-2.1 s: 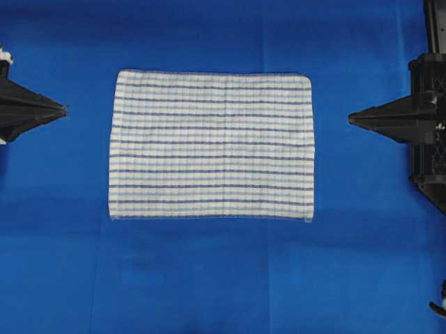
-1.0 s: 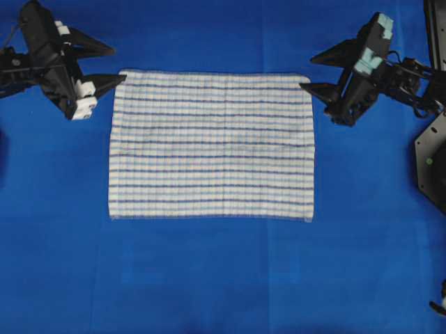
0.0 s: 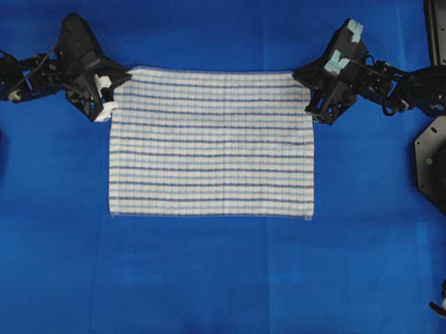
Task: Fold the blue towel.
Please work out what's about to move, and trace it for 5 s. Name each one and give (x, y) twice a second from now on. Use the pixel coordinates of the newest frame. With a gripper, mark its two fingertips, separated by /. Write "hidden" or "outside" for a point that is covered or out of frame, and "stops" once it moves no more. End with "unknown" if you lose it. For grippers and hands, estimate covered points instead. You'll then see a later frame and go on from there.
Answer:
blue-striped white towel: (212, 143) (212, 143) (212, 151) (212, 167) (212, 178) (212, 178) (212, 178) (212, 177) (212, 176) (213, 174) (224, 169)
robot's left gripper: (129, 74)/(131, 78) (128, 71)/(130, 75) (132, 114)/(133, 118) (125, 171)/(124, 175) (122, 186)/(121, 190) (125, 180)/(123, 194) (123, 142)/(123, 165) (125, 133)/(127, 162) (121, 140)/(122, 145) (125, 140)/(126, 143) (131, 164)/(131, 168)
robot's right gripper: (298, 77)/(300, 75) (301, 70)/(303, 68) (305, 109)/(306, 107) (311, 168)/(312, 166) (306, 185)/(307, 183) (303, 198)/(307, 173) (301, 173)/(309, 137) (303, 156)/(315, 124) (306, 146)/(307, 142) (305, 144)/(306, 141) (320, 146)/(320, 143)

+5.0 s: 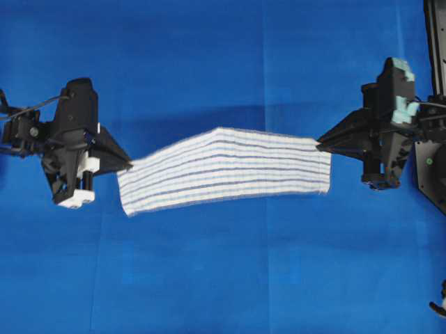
blue-striped white towel: (224, 170) (227, 152) (236, 127) (260, 122) (279, 115) (258, 111) (241, 116) (228, 120) (221, 123) stops
robot's left gripper: (131, 163)/(131, 168) (159, 178)/(159, 183) (218, 208)/(218, 213) (268, 217)/(268, 222) (292, 212)/(292, 216) (253, 204)/(253, 209) (232, 206)/(232, 210) (229, 199)/(231, 223) (202, 181)/(203, 220) (181, 100)/(186, 139) (152, 71)/(161, 107)
robot's right gripper: (319, 147)/(320, 143) (302, 107)/(303, 103) (275, 43)/(277, 40) (274, 8)/(276, 5) (282, 3)/outside (248, 6)/(250, 3) (225, 14)/(227, 11) (221, 23)/(231, 5) (221, 35)/(238, 1) (263, 48)/(281, 14) (299, 87)/(315, 52)

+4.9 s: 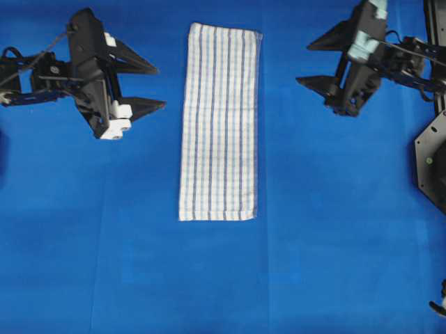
blue-striped white towel: (220, 124) (220, 124) (220, 124) (220, 124) (220, 122) (220, 120) (221, 119) (220, 135) (220, 155) (220, 163) (220, 166)
robot's left gripper: (157, 70)/(166, 107) (146, 69)/(156, 105) (160, 32)/(175, 65) (184, 6)/(201, 34) (193, 20)/(204, 37) (200, 30)/(203, 34) (203, 29)/(205, 33) (197, 67)/(199, 72) (195, 138)/(195, 143) (193, 181)/(193, 187) (195, 186)/(195, 191)
robot's right gripper: (295, 81)/(312, 46) (302, 96)/(317, 61) (273, 54)/(293, 23) (245, 39)/(265, 12) (245, 44)/(261, 23) (250, 39)/(253, 35) (251, 30)/(254, 26) (254, 61)/(256, 56) (254, 128)/(256, 123) (253, 163)/(254, 157) (252, 171)/(253, 166)

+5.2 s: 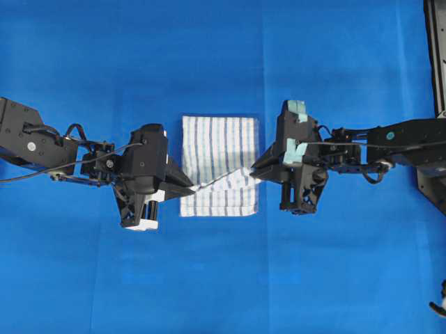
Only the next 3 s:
robot's left gripper: (194, 188)/(194, 193) (196, 192)/(195, 199) (193, 172)/(189, 210) (151, 138)/(147, 178) (89, 127)/(83, 169) (65, 129)/(58, 169) (62, 130)/(55, 169)
robot's right gripper: (252, 178)/(253, 169) (248, 193)/(252, 169) (248, 203)/(251, 161) (291, 179)/(290, 131) (353, 177)/(348, 127) (356, 176)/(353, 130) (352, 176)/(350, 131)

